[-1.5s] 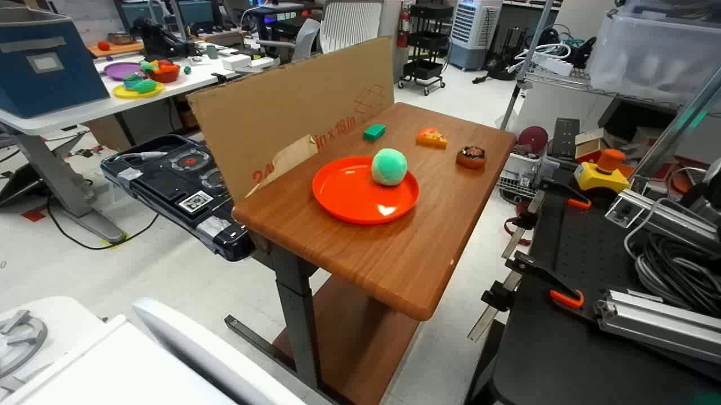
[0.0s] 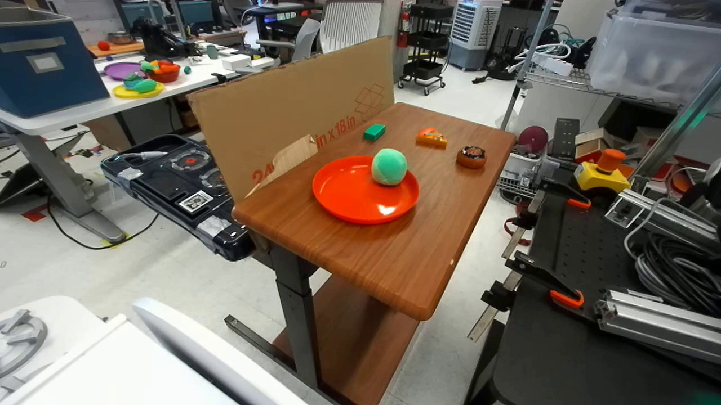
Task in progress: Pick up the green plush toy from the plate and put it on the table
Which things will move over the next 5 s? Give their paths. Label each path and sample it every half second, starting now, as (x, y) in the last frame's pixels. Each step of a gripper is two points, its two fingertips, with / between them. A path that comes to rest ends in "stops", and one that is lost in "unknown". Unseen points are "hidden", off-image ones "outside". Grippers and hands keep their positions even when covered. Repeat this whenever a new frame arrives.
green plush ball: (389, 166) (389, 166) (389, 166) (389, 165) (392, 147) (395, 128) (400, 117) (408, 126) (417, 135) (413, 144) (416, 144)
gripper: (532, 9)/(519, 8) (447, 68)/(424, 80) (412, 111)/(389, 132) (404, 135)/(385, 162) (400, 158)/(389, 176) (395, 146)/(392, 153) (409, 104)/(406, 109) (424, 108)/(421, 113) (422, 132)/(419, 138) (418, 139)/(414, 147) (425, 124)/(413, 146)

